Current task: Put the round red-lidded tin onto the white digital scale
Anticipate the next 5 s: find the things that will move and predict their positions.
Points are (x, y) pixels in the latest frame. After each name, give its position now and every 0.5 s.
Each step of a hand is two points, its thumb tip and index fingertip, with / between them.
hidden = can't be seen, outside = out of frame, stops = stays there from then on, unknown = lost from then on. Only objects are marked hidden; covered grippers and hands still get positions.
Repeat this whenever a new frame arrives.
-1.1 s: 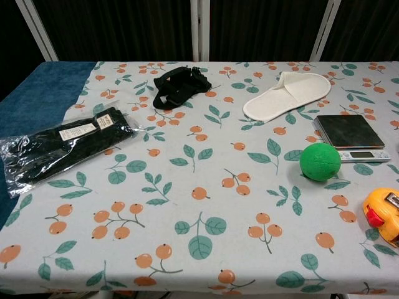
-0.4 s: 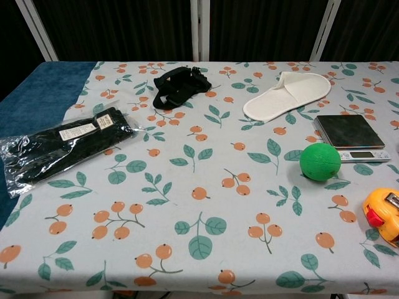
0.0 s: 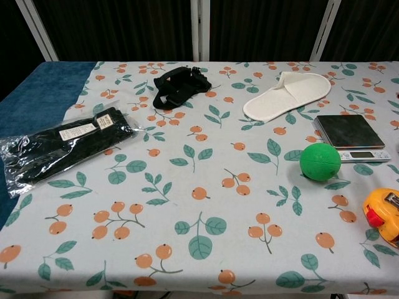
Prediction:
five-fingered robot hand: outside (380, 151)/(354, 146) (380, 142)/(348, 151) (375, 145)/(344, 154) (369, 146)/(338, 154) (370, 147)/(339, 150) (398, 115)/(383, 79) outside outside outside (389, 129)/(374, 93)

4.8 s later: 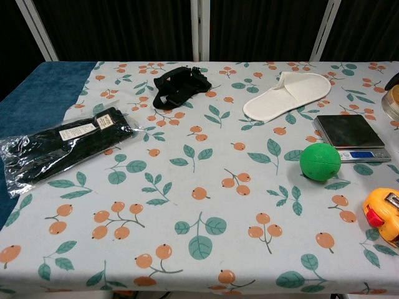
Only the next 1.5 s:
round gold tin with red label: (398, 104) (375, 116) (353, 119) (343, 117)
five-fingered robot hand: (398, 124)/(386, 88) (375, 136)/(356, 101) (380, 141)/(360, 79) outside

